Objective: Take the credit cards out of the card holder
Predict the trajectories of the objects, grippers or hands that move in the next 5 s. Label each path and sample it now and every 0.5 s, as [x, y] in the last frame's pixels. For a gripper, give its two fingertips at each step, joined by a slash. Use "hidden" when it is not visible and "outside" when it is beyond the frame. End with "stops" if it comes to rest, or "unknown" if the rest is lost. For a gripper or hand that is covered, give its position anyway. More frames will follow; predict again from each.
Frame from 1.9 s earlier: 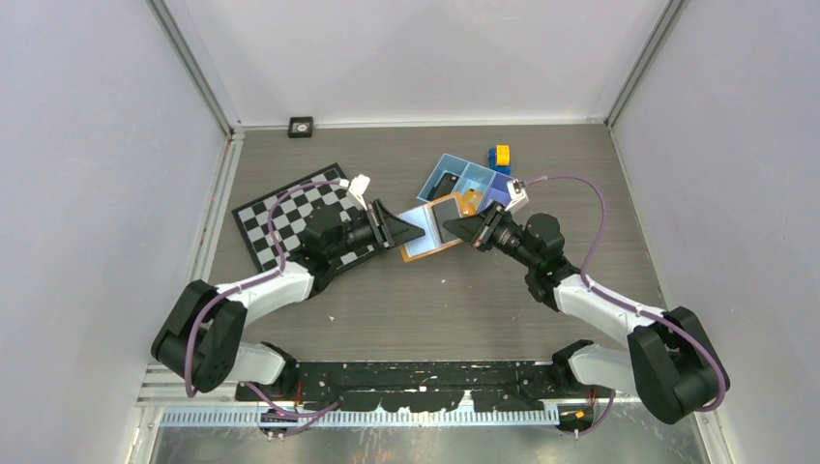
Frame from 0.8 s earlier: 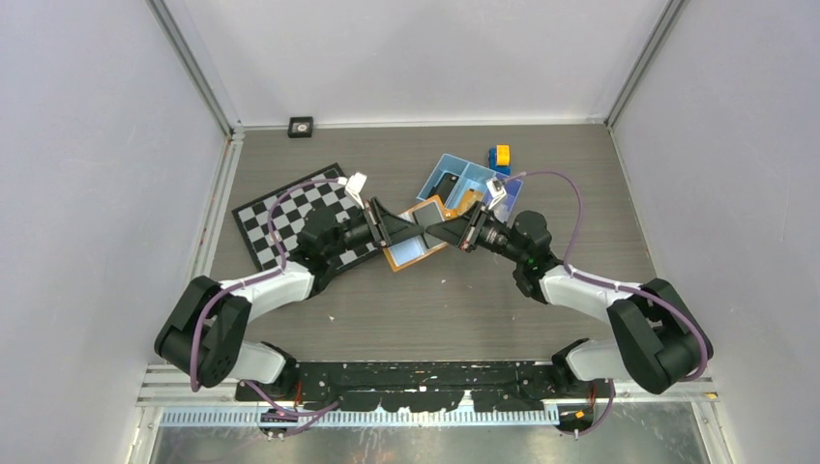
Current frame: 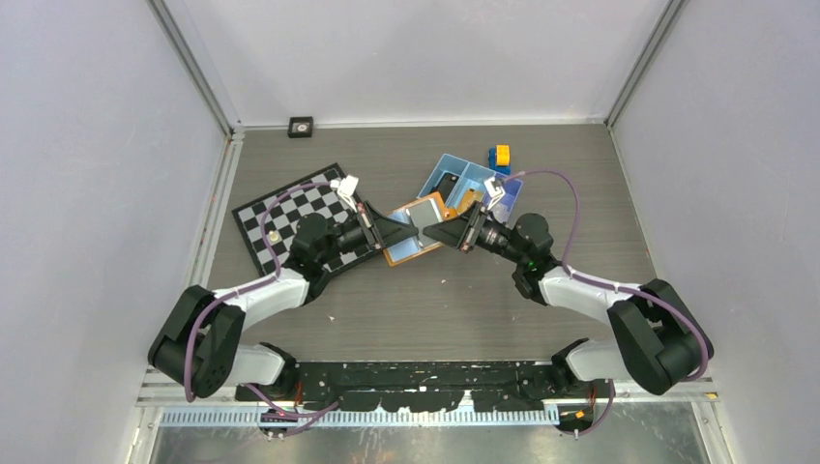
orange card holder: [416, 229] [424, 227] [431, 224] [445, 226] [461, 230] [466, 236] [469, 236] [471, 236] [467, 233] [459, 228] [451, 223]
black credit card: [427, 220] [426, 222] [424, 223] [427, 214] [430, 202] [436, 188] [438, 188] stops
robot's left gripper: [416, 228]/[416, 228] [417, 228]/[417, 228] [417, 229]/[417, 228] [416, 230]/[417, 229] [421, 213]/[422, 212] [433, 191]/[434, 191] [434, 177]/[434, 177] [436, 184]/[437, 184] [420, 188]/[441, 190] [406, 247]/[433, 248] [427, 232]/[434, 230]
robot's right gripper: [425, 228]/[427, 228] [439, 220]/[439, 220] [451, 216]/[451, 216] [467, 213]/[467, 213] [479, 223]/[480, 223] [483, 233]/[484, 233] [485, 231]/[485, 231] [487, 229]/[487, 230] [486, 229]/[487, 229] [479, 218]/[479, 218] [471, 217]/[471, 217]

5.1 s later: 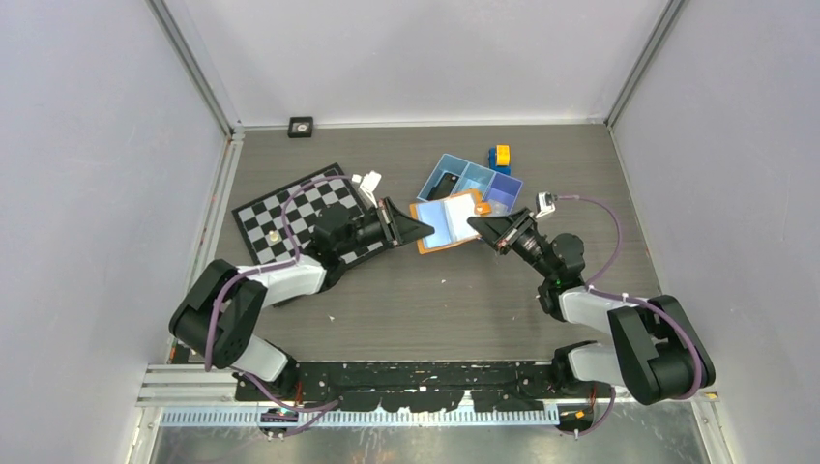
orange card holder: [448, 222] [437, 227] [432, 242] [425, 272] [409, 278] [409, 278] [406, 277] [403, 274] stops
robot's left gripper: [432, 228]/[433, 227] [432, 233]/[433, 233] [418, 235]/[429, 231] [377, 241]/[401, 233] [370, 237]/[393, 228] [376, 240]/[393, 233] [392, 241]/[393, 241] [402, 265]/[402, 265] [400, 264]/[401, 264] [377, 245]/[390, 244] [324, 242]/[360, 245]
robot's right gripper: [469, 219]/[469, 219] [447, 226]/[447, 226] [448, 234]/[449, 234] [439, 260]/[443, 260] [404, 277]/[419, 270] [388, 290]/[411, 278] [399, 278]/[406, 274] [405, 279]/[406, 279] [418, 274]/[418, 274] [452, 239]/[452, 239] [503, 227]/[540, 231]

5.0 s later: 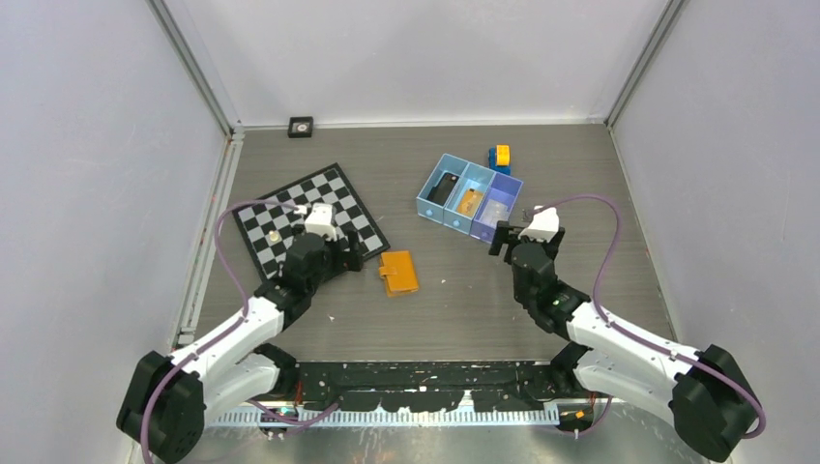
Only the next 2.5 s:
robot's left gripper: [325, 242]/[361, 244] [289, 234]/[326, 231] [286, 237]/[322, 235] [286, 229]/[322, 228] stops
robot's right gripper: [502, 227]/[539, 232] [532, 226]/[567, 234] [542, 223]/[577, 233] stops

